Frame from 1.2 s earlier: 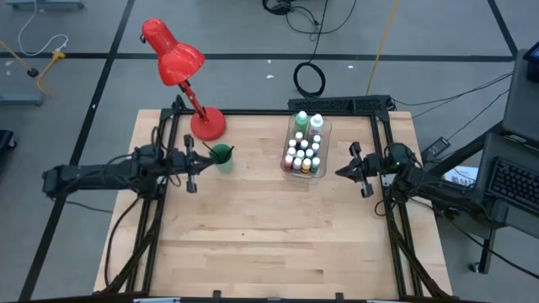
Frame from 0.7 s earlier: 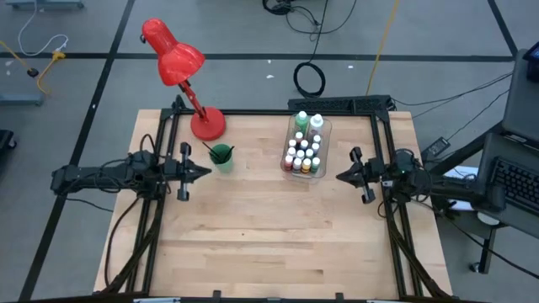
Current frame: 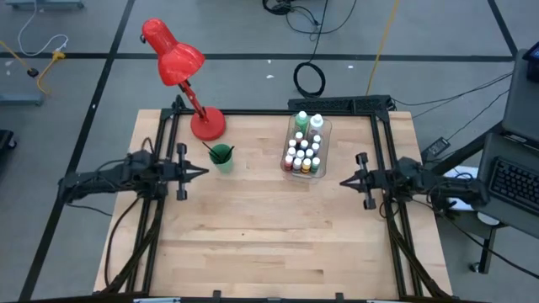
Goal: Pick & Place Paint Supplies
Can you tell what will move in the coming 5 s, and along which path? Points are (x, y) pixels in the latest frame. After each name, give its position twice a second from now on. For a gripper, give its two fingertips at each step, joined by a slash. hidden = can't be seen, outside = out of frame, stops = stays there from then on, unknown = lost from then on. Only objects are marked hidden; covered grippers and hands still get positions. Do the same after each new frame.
robot's right gripper: (340, 185)/(340, 185) (338, 181)/(338, 181) (337, 177)/(337, 177) (338, 176)/(338, 176) (338, 168)/(338, 168) stops

